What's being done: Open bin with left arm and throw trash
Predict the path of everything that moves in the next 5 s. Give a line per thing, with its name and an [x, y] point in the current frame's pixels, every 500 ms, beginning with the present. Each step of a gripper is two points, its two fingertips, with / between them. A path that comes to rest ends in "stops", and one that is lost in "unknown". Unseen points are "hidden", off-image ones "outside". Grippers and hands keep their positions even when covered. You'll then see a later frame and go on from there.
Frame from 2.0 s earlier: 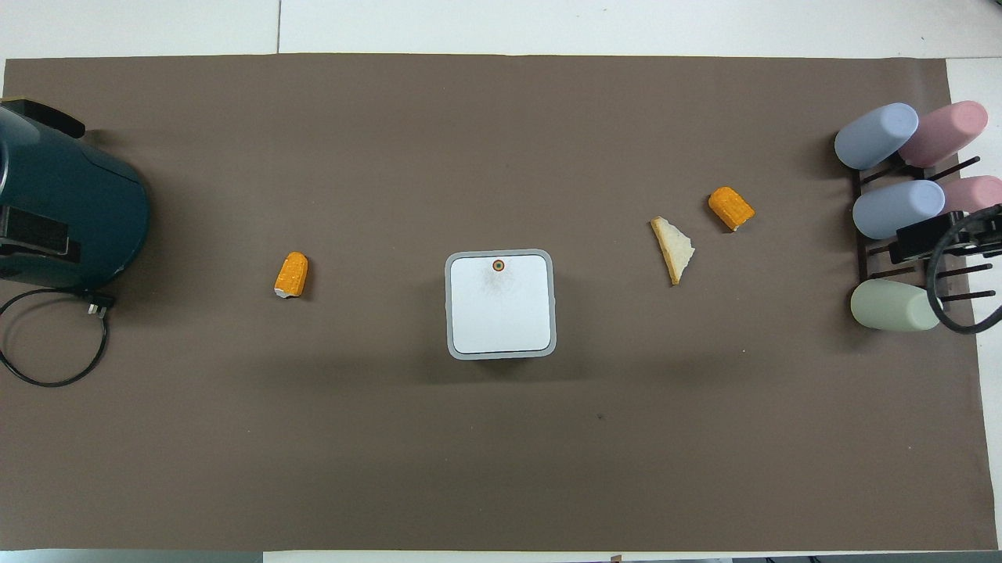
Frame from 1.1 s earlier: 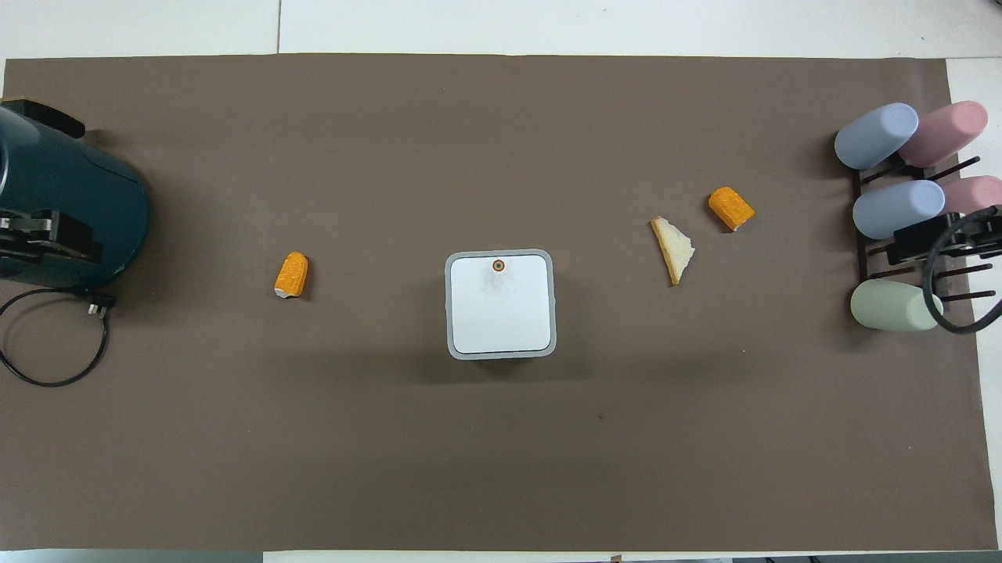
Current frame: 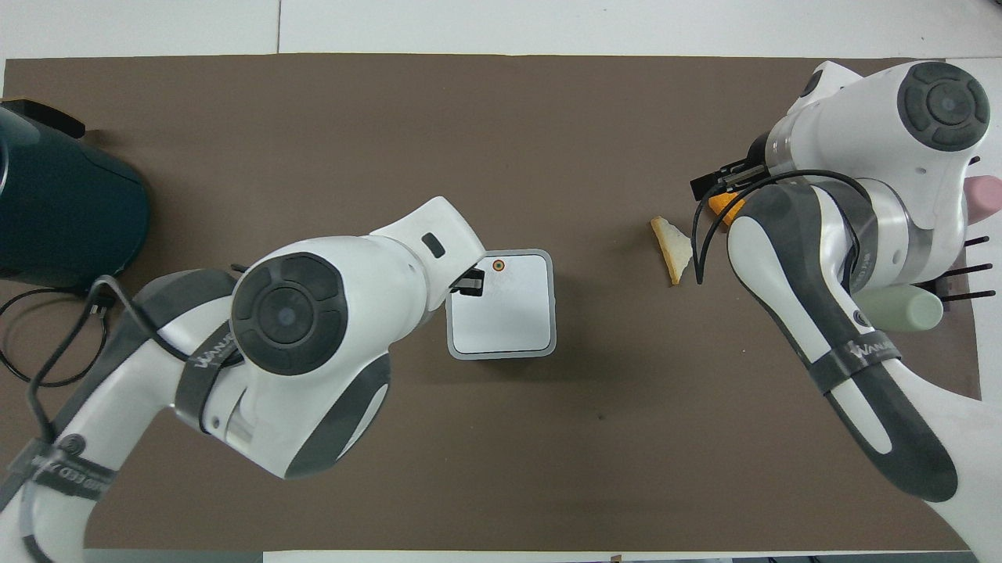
white bin lid: [499, 305] [499, 305] [499, 305] [501, 325] [501, 341] stops
triangular bread slice: [673, 249] [673, 249] [673, 249] [674, 248] [676, 246] [677, 242] [654, 232] [543, 237] [509, 271] [503, 300] hidden
robot's left gripper: [443, 265]/[443, 265] [503, 258]/[503, 258] [499, 275]/[499, 275] [415, 325]/[414, 325] [269, 305]/[268, 305] [168, 256]/[109, 257] [78, 244]/outside [73, 237]/outside [161, 204]/[84, 203] [282, 245]/[222, 237] [308, 275]/[253, 266]
robot's right gripper: [761, 168]/[701, 188] [710, 184]/[657, 204] [684, 215]/[638, 239] [679, 221]/[645, 239] [673, 226]/[664, 230] [673, 229]/[668, 232] [672, 193]/[665, 194] [555, 215]/[548, 213] [525, 245]/[518, 244] [528, 271]/[507, 267] [570, 257]/[509, 244]

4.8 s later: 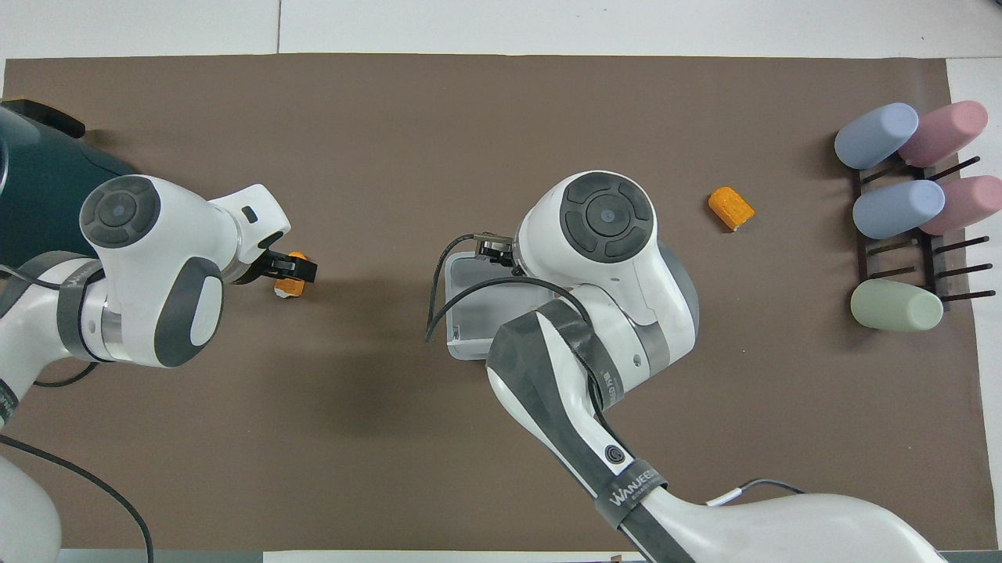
orange food piece: [291, 275] [291, 275] [297, 262] [384, 255] [479, 301] [490, 295] [479, 283] stops
orange food piece: [730, 206] hidden [730, 206] [730, 206] [730, 206] [730, 202] [704, 198] [585, 233] hidden [495, 319] [493, 327]
robot's left gripper: [304, 270]/[248, 261] [309, 277]/[269, 270] [305, 264]/[284, 260] [393, 252]/[369, 251] [505, 299]/[481, 296] [514, 304]/[448, 298] [382, 259]/[315, 267] [215, 237]/[143, 242] [99, 237]/[16, 239] [77, 246]/outside [78, 258]/outside
robot's right gripper: [553, 268]/[499, 257] [659, 215]/[596, 213] [756, 179]/[695, 188] [765, 162]/[715, 189] [749, 194]/[706, 222] [736, 201]/[717, 213] [723, 196]/[702, 204] [601, 230]/[575, 228] [511, 279]/[486, 272] [536, 279]/[475, 261] [697, 217]/[622, 209]

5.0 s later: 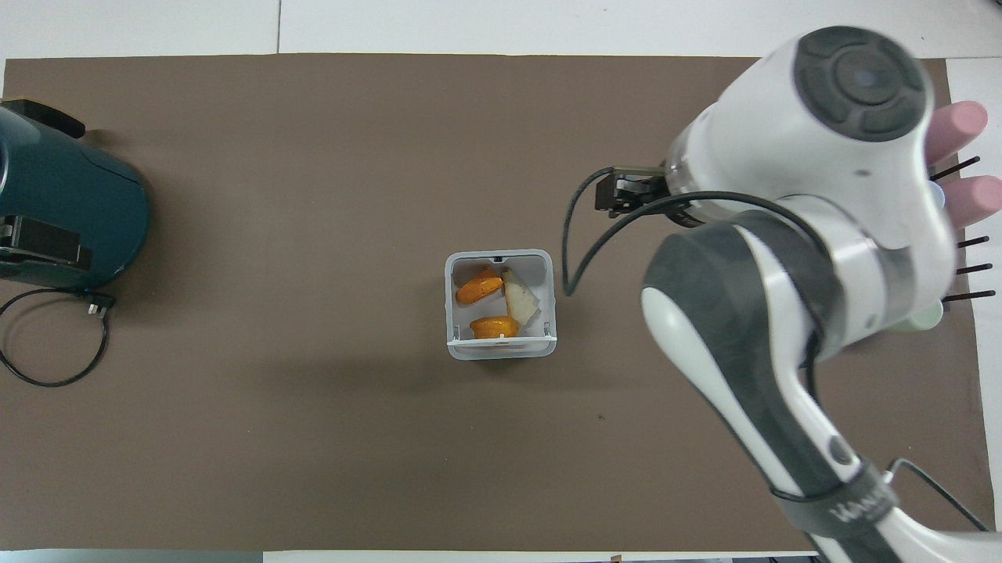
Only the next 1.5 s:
robot's right gripper: [689, 218]/[615, 209] [887, 253]/[799, 251] [930, 260]/[844, 258] [933, 256]/[846, 254]

